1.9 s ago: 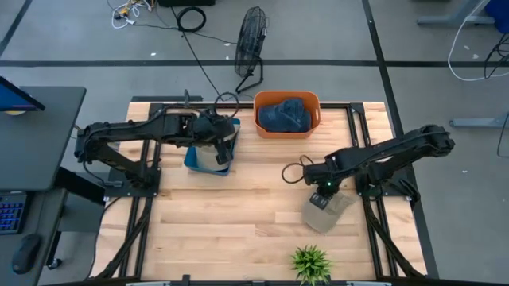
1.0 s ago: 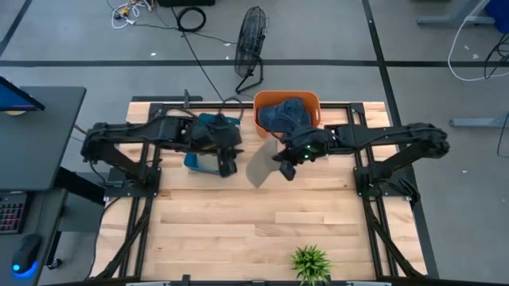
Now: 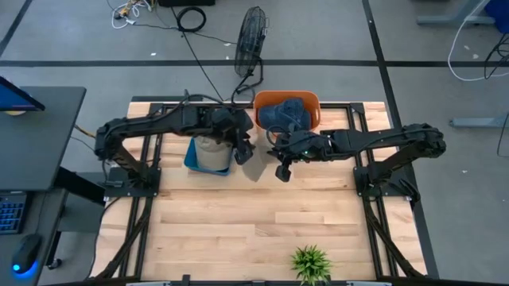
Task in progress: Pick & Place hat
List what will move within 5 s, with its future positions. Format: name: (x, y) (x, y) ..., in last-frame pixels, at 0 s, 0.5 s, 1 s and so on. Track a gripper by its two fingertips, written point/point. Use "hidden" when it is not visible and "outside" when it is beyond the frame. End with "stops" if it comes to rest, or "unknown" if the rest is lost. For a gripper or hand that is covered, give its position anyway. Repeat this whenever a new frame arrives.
beige baseball cap: (258, 153) (253, 147) (247, 141) (238, 134) (226, 124) (224, 127) (227, 119) (227, 124) (225, 133) (222, 136) (219, 137)
robot's left gripper: (250, 138)/(255, 147) (253, 147)/(256, 153) (254, 149)/(254, 150) (233, 140)/(234, 140) (215, 127)/(216, 127) (221, 132)/(221, 133) (224, 126)/(224, 126) (222, 138)/(222, 138) (218, 143)/(218, 143) (217, 146)/(218, 146) (210, 148)/(214, 150)
robot's right gripper: (268, 152)/(268, 152) (267, 150)/(267, 150) (269, 150)/(270, 147) (280, 151)/(283, 143) stops

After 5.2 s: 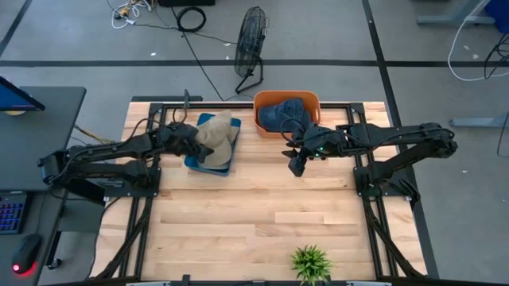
robot's left gripper: (209, 148)/(214, 151) (199, 135)/(205, 140) (200, 136)/(206, 141) (192, 137)/(199, 143) (191, 135)/(197, 140) (199, 129)/(204, 133) (206, 136)/(209, 139) (213, 141)/(213, 141) (215, 130)/(218, 136) (209, 120)/(216, 126) (217, 131)/(218, 131)
robot's right gripper: (282, 153)/(286, 145) (283, 153)/(286, 145) (283, 153)/(286, 145) (261, 146)/(265, 137) (227, 130)/(227, 130) (230, 139)/(230, 139) (237, 130)/(237, 130) (245, 123)/(245, 123) (247, 130)/(247, 130) stops

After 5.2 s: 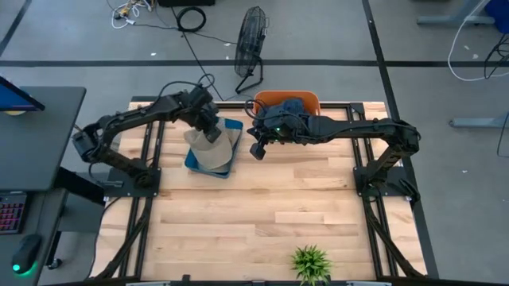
robot's left gripper: (218, 131)/(218, 131) (221, 139)/(221, 139) (224, 142)/(225, 143) (226, 142)/(227, 148) (223, 132)/(226, 142) (219, 139)/(221, 142) (201, 148)/(201, 148) (206, 158)/(206, 158) (203, 166)/(203, 166) stops

